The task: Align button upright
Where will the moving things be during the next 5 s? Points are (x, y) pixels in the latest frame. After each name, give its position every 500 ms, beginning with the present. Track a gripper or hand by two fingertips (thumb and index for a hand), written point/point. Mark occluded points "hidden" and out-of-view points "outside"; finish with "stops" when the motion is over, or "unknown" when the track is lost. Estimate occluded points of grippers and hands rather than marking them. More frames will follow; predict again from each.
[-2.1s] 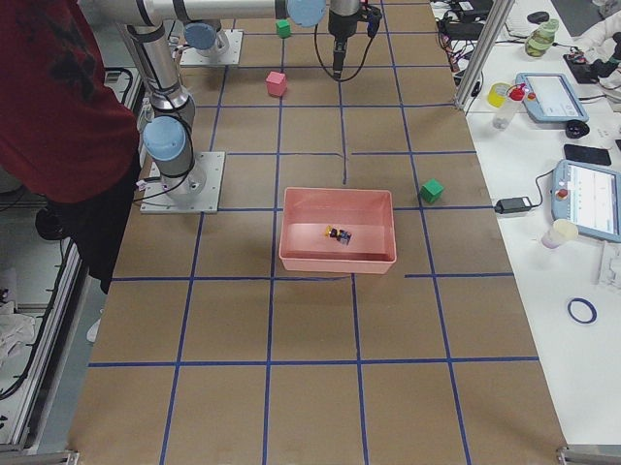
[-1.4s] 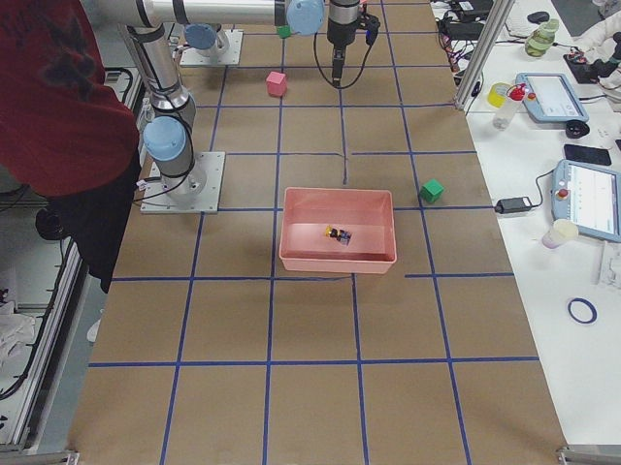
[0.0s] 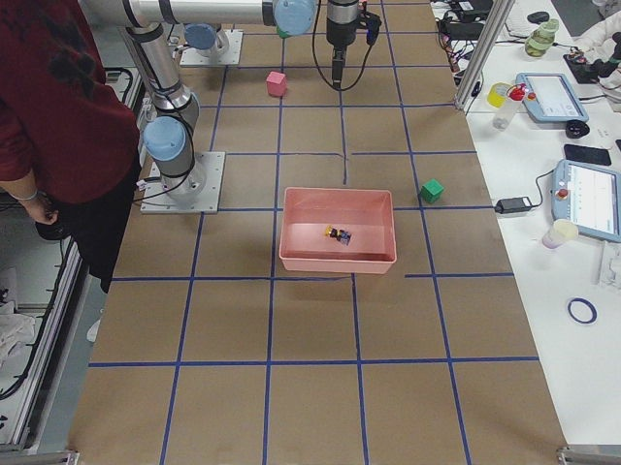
robot's right gripper: (340, 69)/(337, 89) (358, 134)/(358, 159) (359, 183)/(358, 208) (348, 209)/(346, 232) (336, 214)/(333, 235) (333, 221)/(332, 230) (342, 218)/(342, 218) (338, 210)/(338, 214) (329, 207)/(327, 230) (326, 209)/(325, 234) (330, 213)/(335, 238)

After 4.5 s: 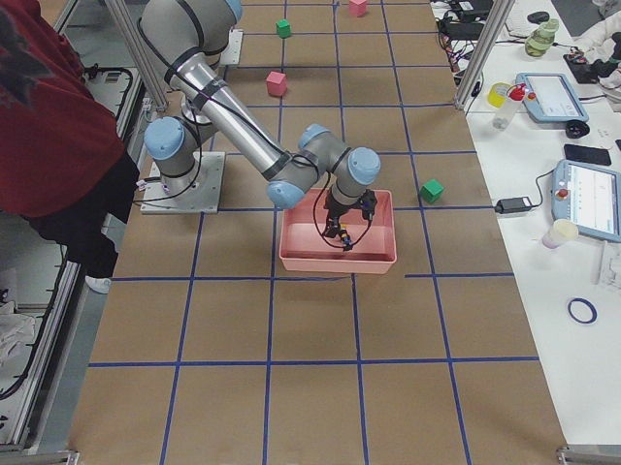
robot's right gripper: (326, 209)/(325, 234) (330, 213)/(337, 238) (330, 214)/(350, 232) (334, 215)/(360, 227) (336, 214)/(363, 220) (336, 215)/(364, 215) (327, 216)/(354, 217) (323, 218)/(350, 220) (324, 215)/(350, 217) (320, 215)/(344, 217) (328, 222)/(332, 222)

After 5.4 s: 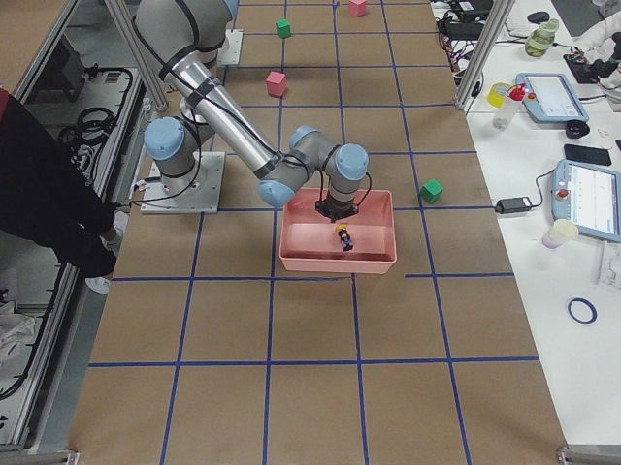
robot's right gripper: (333, 220)/(333, 220) (339, 213)/(339, 213) (341, 208)/(341, 208) (326, 203)/(348, 206) (319, 205)/(346, 211) (315, 205)/(342, 212) (316, 212)/(343, 219) (315, 218)/(342, 224) (314, 219)/(341, 225) (313, 220)/(341, 224) (309, 228)/(336, 233)

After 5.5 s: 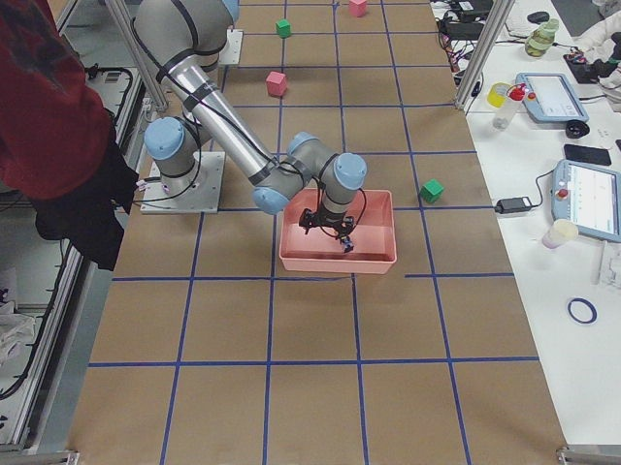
bystander's hand: outside (57, 207)/(47, 217) (49, 188)/(39, 197) (40, 167)/(30, 175) (35, 155)/(25, 162) outside outside outside outside outside outside
robot's right gripper: (307, 232)/(335, 237) (307, 232)/(335, 237) (305, 229)/(332, 234) (301, 229)/(328, 235) (304, 232)/(331, 237) (313, 238)/(342, 242) (318, 241)/(346, 245) stops

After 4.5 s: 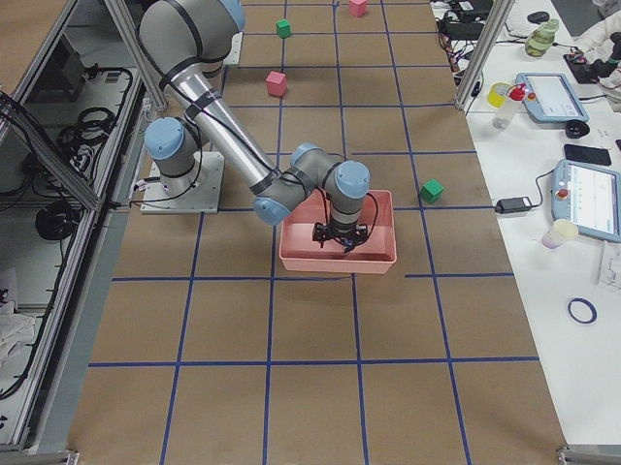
robot's right gripper: (323, 246)/(351, 247) (321, 243)/(350, 245) (323, 236)/(351, 239) (325, 229)/(353, 231) (324, 224)/(352, 227) (323, 225)/(350, 227) (322, 225)/(350, 227) (322, 225)/(349, 227) (324, 224)/(351, 226) (323, 224)/(349, 226) (329, 231)/(337, 232)

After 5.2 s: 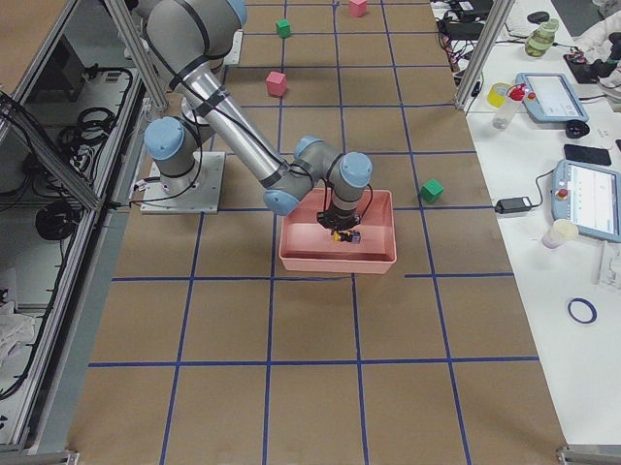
yellow-capped black push button: (346, 235) (351, 229) (355, 221) (359, 189) (363, 157) (366, 129) (365, 111) (364, 93) (361, 92) stops
robot's right gripper: (333, 232)/(334, 232) (336, 228)/(338, 228) (340, 221)/(342, 221) (344, 205)/(346, 205) (353, 161)/(355, 161) (353, 124)/(355, 124) (354, 105)/(356, 105) (352, 90)/(354, 90) (350, 89)/(352, 89) (348, 91)/(349, 91) (345, 89)/(349, 89)

